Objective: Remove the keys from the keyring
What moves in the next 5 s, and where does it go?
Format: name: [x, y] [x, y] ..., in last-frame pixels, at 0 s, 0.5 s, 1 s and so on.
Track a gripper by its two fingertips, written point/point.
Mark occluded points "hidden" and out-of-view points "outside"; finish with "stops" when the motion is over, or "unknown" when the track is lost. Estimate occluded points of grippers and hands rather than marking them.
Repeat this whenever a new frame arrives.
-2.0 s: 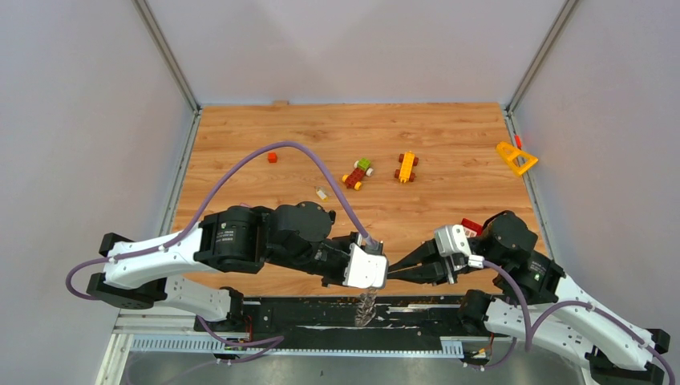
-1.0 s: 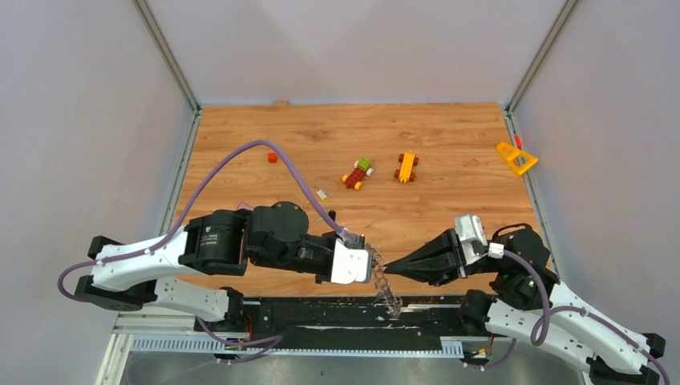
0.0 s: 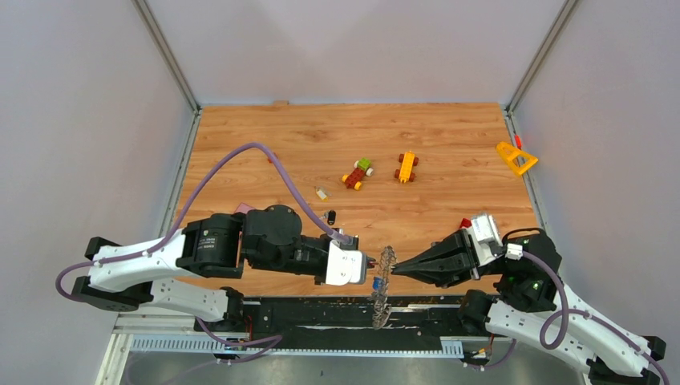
large metal keyring with many small rings: [382, 286] [378, 283] [377, 281] [379, 280] [382, 279] [378, 278] [374, 275] [376, 266] [383, 249] [368, 241] [370, 241]
blue-headed key: [377, 284] [374, 273] [371, 269] [369, 268] hidden hidden hidden hidden [354, 260] [344, 261] [349, 262]
robot's left gripper: [374, 263]/[374, 263] [372, 261]/[372, 261] [371, 259]/[371, 259] [371, 260]/[371, 260] [374, 260]/[374, 260] [373, 257]/[373, 257] [372, 254]/[372, 254] [372, 247]/[372, 247] [375, 228]/[375, 228] stops
robot's right gripper: [390, 268]/[390, 267] [385, 272]/[385, 270] [383, 270]/[383, 268] [383, 272]/[383, 270] [385, 271]/[385, 269] [376, 263]/[375, 261] [377, 257]/[377, 251] [395, 258]/[397, 237] [391, 242]/[394, 229] [379, 236]/[383, 224] [374, 232]/[377, 222]

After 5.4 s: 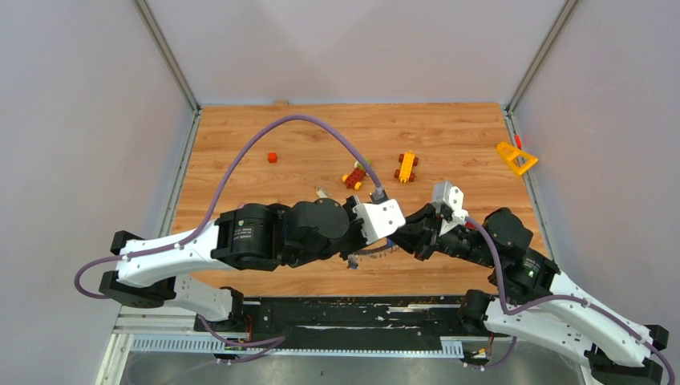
large metal keyring with many small rings: [372, 241] [376, 251] [383, 254] [385, 260] [383, 266] [386, 264] [399, 262] [400, 259] [402, 243] [399, 237] [389, 238]
blue-headed key: [353, 264] [359, 271] [363, 278] hidden [362, 292] [367, 287] hidden [374, 291] [381, 270] hidden hidden
robot's left gripper: [376, 224]/[376, 224] [373, 223]/[373, 223] [377, 230]/[377, 230] [381, 236]/[381, 236] [385, 243]/[385, 243] [387, 249]/[387, 249] [381, 247]/[381, 247] [356, 227]/[356, 227] [315, 221]/[321, 224] [322, 208]/[342, 223] [361, 217]/[372, 250]
robot's right gripper: [375, 228]/[376, 226] [380, 236]/[380, 235] [384, 246]/[384, 245] [386, 253]/[386, 252] [390, 256]/[390, 255] [391, 255]/[391, 254] [404, 256]/[404, 255] [409, 245]/[410, 243] [405, 230]/[405, 229] [400, 226]/[401, 225] [394, 225]/[394, 224]

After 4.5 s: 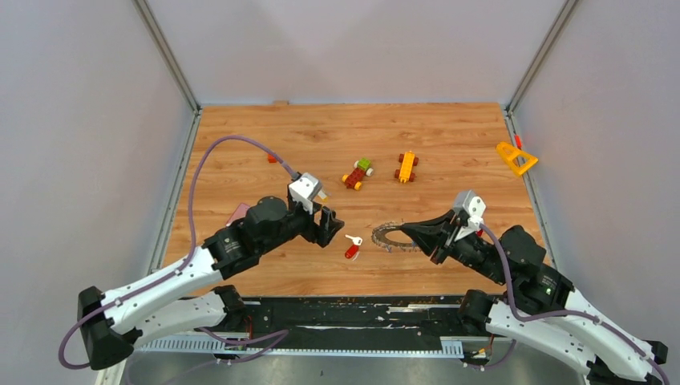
large metal keyring with many small rings: [398, 237] [388, 238] [389, 244] [386, 248] [387, 249] [383, 235] [378, 222] [376, 219] [375, 215] stops
blue-headed key: hidden hidden [376, 260] [363, 262] [362, 261] [363, 255] [362, 249] [362, 247] [360, 243] stops
robot's left gripper: [323, 207]/[343, 222] [362, 218]/[373, 251] [369, 213]/[378, 248] [382, 231]/[386, 249] [387, 243]/[387, 243] [375, 228]/[375, 230] [368, 215]/[369, 217] [367, 214]/[368, 215] [366, 209]/[367, 211] stops
robot's right gripper: [400, 226]/[401, 225] [394, 225]/[394, 224] [391, 234]/[392, 233] [390, 236]/[391, 235] [390, 236]/[391, 235] [414, 239]/[418, 229] [389, 243]/[395, 229] [377, 228]/[386, 213] [376, 215]/[385, 205] [379, 206]/[383, 203] [374, 209]/[382, 201]

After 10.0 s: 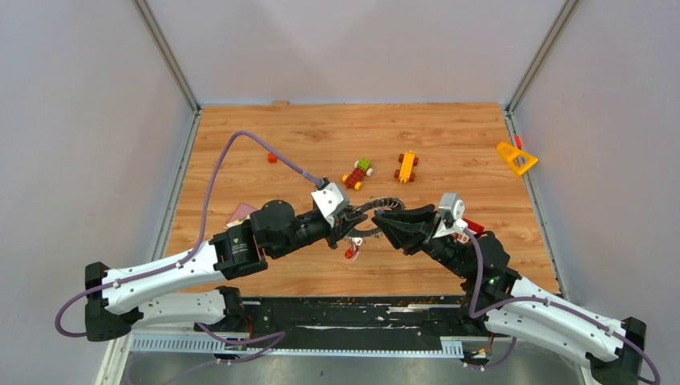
large metal keyring with many small rings: [375, 218] [372, 219] [370, 220] [376, 232] [393, 240] [391, 255] [389, 263] [391, 266] [394, 268] [386, 266] [381, 265]
blue-headed key: [354, 247] [351, 247] [349, 247] [356, 255] [386, 263] [373, 272] [382, 290] [396, 294] [407, 295] [373, 282] [356, 282]
robot's left gripper: [365, 213]/[366, 214] [365, 213]/[366, 214] [358, 213]/[359, 214] [358, 218]/[368, 233] [359, 225]/[366, 244] [369, 237]/[372, 248] [384, 252]/[384, 262] [392, 251]/[392, 259] [395, 256]/[395, 256] [389, 251]/[389, 251] [387, 252]/[387, 252]
robot's right gripper: [372, 216]/[376, 211] [374, 215]/[375, 213] [379, 218]/[380, 217] [386, 217]/[387, 215] [395, 225]/[396, 224] [397, 246]/[398, 244] [398, 254]/[398, 253] stops

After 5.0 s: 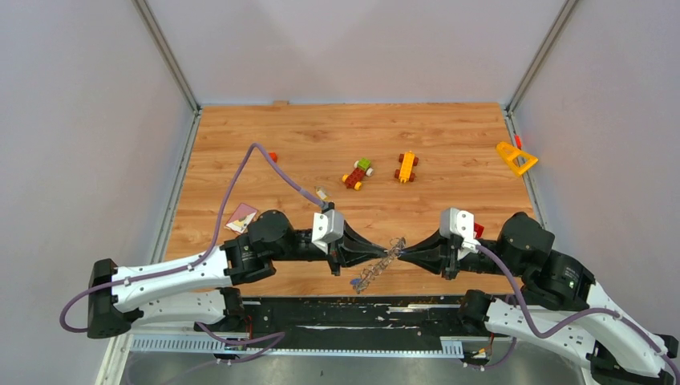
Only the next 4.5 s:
large metal keyring with many small rings: [380, 265] [380, 270] [400, 270] [399, 287] [406, 304] [413, 322] [402, 313] [394, 305] stops
blue-headed key: [355, 282] [383, 309] [409, 316] hidden hidden hidden hidden hidden hidden hidden
robot's left gripper: [386, 252]/[386, 252] [377, 256]/[377, 256] [372, 257]/[372, 262] [372, 258]/[372, 267] [369, 261]/[369, 270] [372, 263]/[372, 272] [383, 261]/[382, 273] [402, 266]/[399, 282] [408, 278]/[401, 297] [405, 289]/[404, 290]
robot's right gripper: [399, 253]/[399, 251] [395, 253]/[395, 252] [400, 251]/[400, 250] [411, 273]/[410, 271] [421, 303]/[420, 301] [417, 303]/[416, 301] [403, 288]/[403, 287] [398, 283]/[397, 281] stops

